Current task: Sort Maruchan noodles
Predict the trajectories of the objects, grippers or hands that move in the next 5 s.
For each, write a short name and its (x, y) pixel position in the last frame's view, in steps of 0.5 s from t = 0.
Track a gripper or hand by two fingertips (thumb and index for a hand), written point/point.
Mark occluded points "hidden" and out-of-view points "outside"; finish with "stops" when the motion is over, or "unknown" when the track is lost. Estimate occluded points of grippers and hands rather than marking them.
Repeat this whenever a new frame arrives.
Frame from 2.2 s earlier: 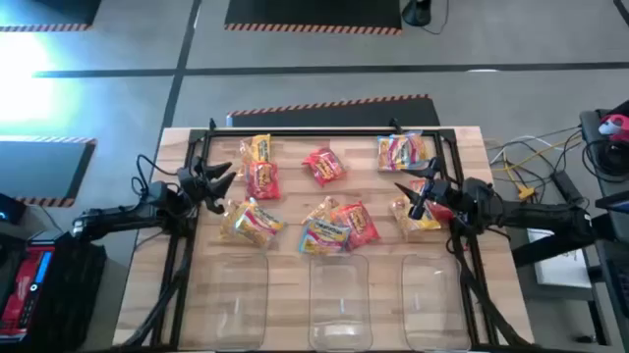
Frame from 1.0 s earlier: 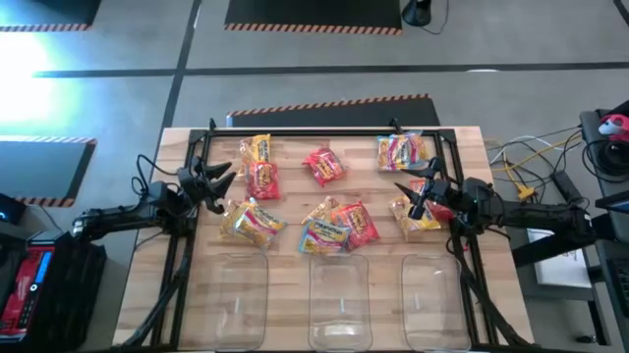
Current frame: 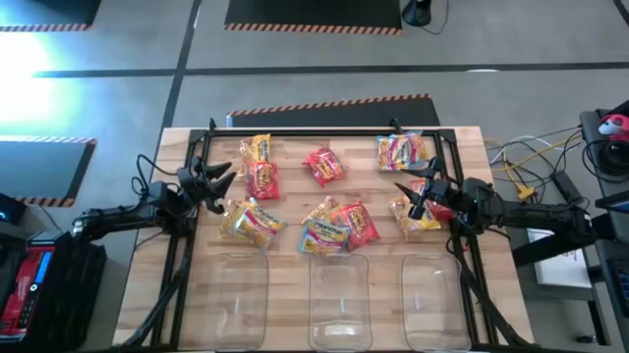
robot's left gripper: (234, 165)/(237, 173) (234, 165)/(237, 173) (234, 165)/(237, 173) (234, 165)/(237, 173) (233, 165)/(236, 172) (234, 165)/(236, 172) (230, 160)/(232, 165) (213, 147)/(214, 151) (236, 138)/(241, 141) (267, 152)/(274, 154) (289, 168)/(296, 170)
robot's right gripper: (390, 185)/(395, 173) (390, 185)/(395, 173) (391, 183)/(395, 172) (393, 181)/(394, 174) (397, 173)/(396, 171) (401, 164)/(402, 162) (401, 164)/(402, 162) (407, 157)/(408, 154) (396, 157)/(400, 155) (384, 182)/(392, 181) (372, 184)/(379, 183)

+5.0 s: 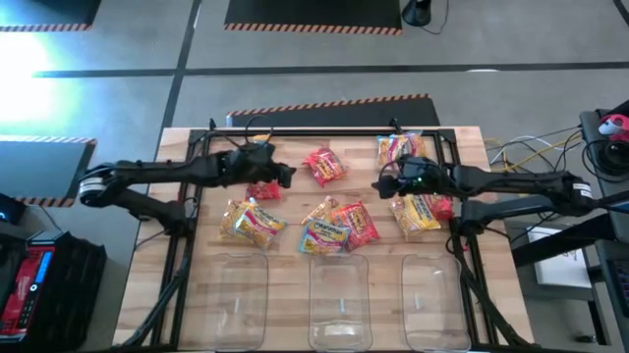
red ramen packet: (323, 166) (323, 166) (325, 166) (324, 166) (323, 166) (322, 166) (318, 165) (317, 166) (326, 168) (343, 170) (361, 173)
robot's left gripper: (289, 168)/(296, 170) (299, 172)/(305, 174) (312, 169)/(318, 170) (315, 168)/(320, 167) (312, 167)/(318, 166) (309, 167)/(315, 166) (308, 167)/(314, 165) (309, 168)/(314, 166) (313, 159)/(318, 157) (313, 146)/(318, 145) (312, 142)/(316, 141)
robot's right gripper: (372, 184)/(379, 183) (363, 172)/(371, 172) (355, 169)/(362, 169) (347, 164)/(355, 165) (339, 164)/(346, 164) (335, 162)/(343, 162) (325, 166)/(332, 166) (325, 167)/(330, 166) (327, 169)/(332, 168) (338, 164)/(342, 162) (373, 173)/(376, 167)

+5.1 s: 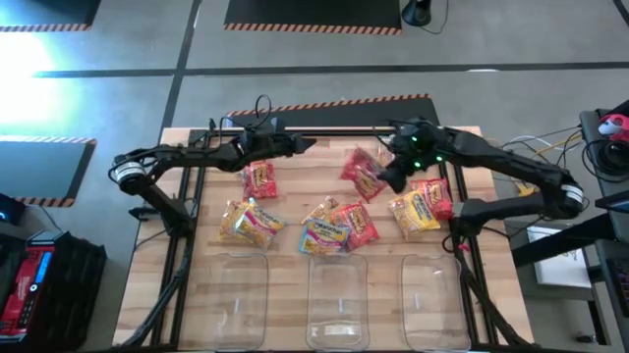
red ramen packet: (365, 174) (391, 220) (413, 246) (421, 255) (429, 264) (422, 264) (419, 268) (419, 268) (420, 269) stops
robot's left gripper: (312, 142)/(316, 141) (311, 143)/(316, 142) (310, 142)/(315, 141) (309, 139)/(313, 138) (309, 144)/(313, 143) (308, 145)/(313, 144) (308, 145)/(313, 145) (308, 145)/(313, 144) (308, 145)/(313, 144) (309, 146)/(314, 146) (317, 161)/(322, 162)
robot's right gripper: (380, 178)/(383, 173) (407, 218)/(407, 212) (428, 240)/(426, 234) (441, 249)/(439, 242) (441, 257)/(438, 249) (435, 257)/(433, 248) (436, 265)/(433, 255) (433, 268)/(431, 259) (434, 270)/(433, 258) (445, 277)/(445, 264) (415, 239)/(420, 229)

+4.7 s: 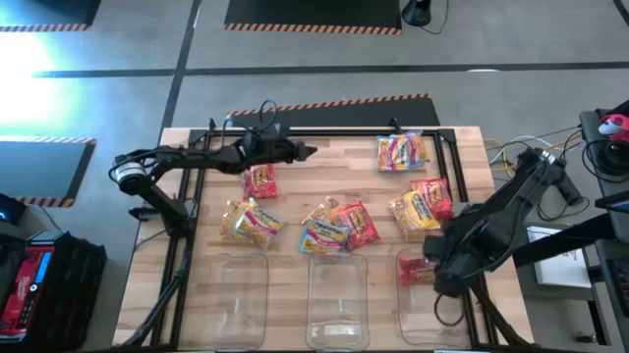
red ramen packet: (421, 271) (421, 278) (421, 284) stops
blue and yellow ramen packet: (325, 237) (325, 237) (325, 237) (325, 237) (325, 237) (325, 237) (321, 238) (315, 241) (311, 242) stops
robot's left gripper: (312, 151)/(317, 150) (322, 174)/(326, 175) (321, 200)/(325, 203) (320, 204)/(325, 208) (336, 213)/(339, 217) (342, 220)/(346, 223) (336, 218)/(341, 220) (330, 216)/(336, 219) stops
robot's right gripper: (433, 267)/(435, 255) (405, 228)/(412, 219) (386, 221)/(394, 216) (376, 219)/(383, 216) (372, 216)/(379, 212) (367, 216)/(374, 210) (364, 217)/(370, 209) (356, 218)/(361, 211) (350, 216)/(355, 209) (350, 218)/(353, 212) (354, 219)/(356, 214)

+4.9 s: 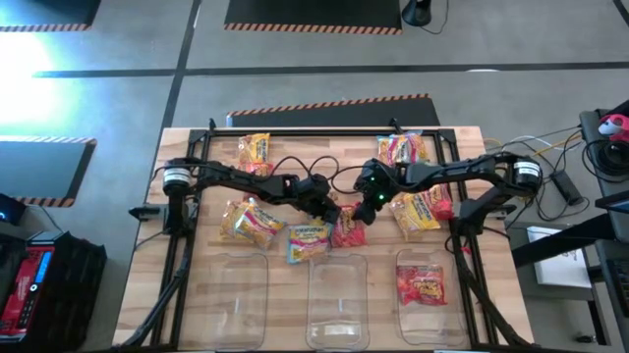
red ramen packet: (348, 226) (357, 223) (362, 239) (364, 241) (363, 239) (360, 231) (357, 222) (355, 215) stops
yellow ramen packet: (320, 216) (322, 215) (326, 213) (327, 210) (327, 209) (323, 207) (319, 206) (316, 204) (313, 203) stops
robot's left gripper: (331, 215)/(336, 216) (335, 209)/(340, 211) (337, 205)/(341, 207) (339, 216)/(343, 218) (343, 218)/(348, 220) (343, 218)/(348, 220) (347, 219)/(351, 221) (345, 221)/(349, 223) (341, 219)/(346, 221) (335, 217)/(340, 218) (331, 217)/(336, 219)
robot's right gripper: (352, 219)/(355, 214) (360, 216)/(362, 212) (363, 216)/(365, 213) (373, 224)/(377, 219) (374, 238)/(376, 233) (370, 240)/(372, 235) (362, 217)/(364, 212) (362, 215)/(366, 210) (374, 221)/(378, 215) (367, 220)/(372, 215) (359, 216)/(364, 215)

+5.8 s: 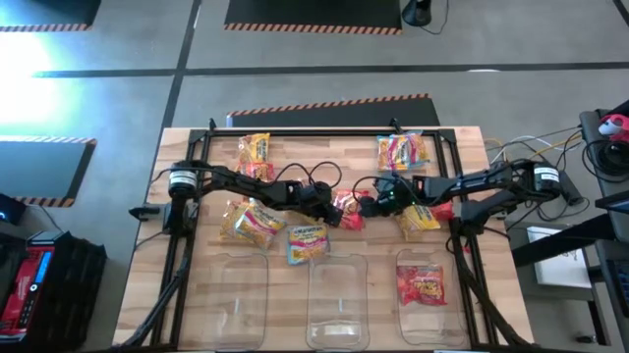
red ramen packet: (350, 210) (349, 209) (349, 208) (348, 207) (350, 208) (369, 221) (402, 251) (427, 271) (426, 266) (424, 262) (424, 259)
red and black power unit: (47, 292) (47, 292) (47, 292) (47, 292) (47, 290) (55, 268) (72, 225) (77, 200) (78, 197) (78, 193) (79, 191)
hand on the right: outside outside outside (71, 322)/(86, 331) (105, 276)/(105, 288) (102, 250)/(101, 260) (101, 248)/(99, 258) (103, 251)/(101, 260) (103, 247)/(103, 257) (102, 244)/(105, 254) (102, 241)/(106, 252)
robot's left gripper: (329, 216)/(334, 218) (329, 216)/(334, 218) (329, 216)/(334, 218) (329, 217)/(334, 219) (332, 216)/(336, 218) (334, 213)/(338, 214) (334, 210)/(339, 212) (334, 208)/(338, 210) stops
robot's right gripper: (359, 213)/(365, 212) (357, 209)/(363, 209) (348, 210)/(356, 211) (345, 210)/(350, 210) (351, 212)/(356, 212) (369, 218)/(371, 216) (412, 259)/(412, 258) (435, 275)/(436, 272) (434, 268)/(434, 262) (432, 265)/(432, 256) (434, 258)/(434, 244)

